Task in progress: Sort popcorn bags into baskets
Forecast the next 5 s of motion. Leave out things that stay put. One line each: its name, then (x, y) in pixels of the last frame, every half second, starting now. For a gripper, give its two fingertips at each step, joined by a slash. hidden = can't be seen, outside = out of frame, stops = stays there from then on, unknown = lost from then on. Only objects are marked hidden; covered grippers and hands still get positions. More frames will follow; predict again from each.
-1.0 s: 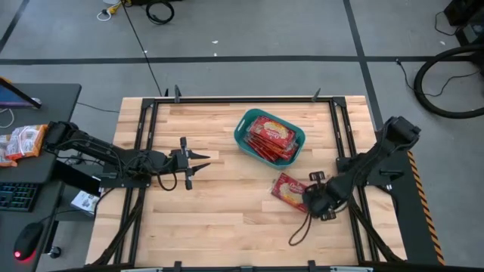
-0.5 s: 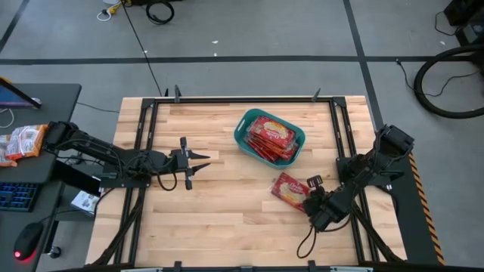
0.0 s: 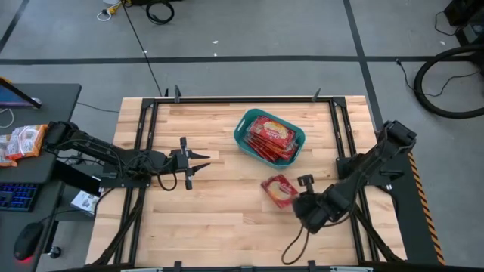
red popcorn bag: (281, 193) (272, 169) (267, 150) (265, 133) (267, 127) (273, 131) (277, 134) stops
robot's left gripper: (211, 157)/(212, 163) (211, 157)/(212, 163) (211, 157)/(212, 163) (210, 158)/(211, 164) (210, 158)/(211, 164) (211, 158)/(211, 164) (210, 158)/(211, 164) (195, 145)/(195, 151) (186, 142)/(188, 147) stops
robot's right gripper: (300, 200)/(299, 200) (271, 172)/(271, 172) (255, 126)/(255, 126) (261, 103)/(261, 103) (288, 123)/(288, 123) (303, 140)/(303, 137) (300, 137)/(301, 133) (294, 141)/(296, 138) (297, 144)/(298, 140) stops

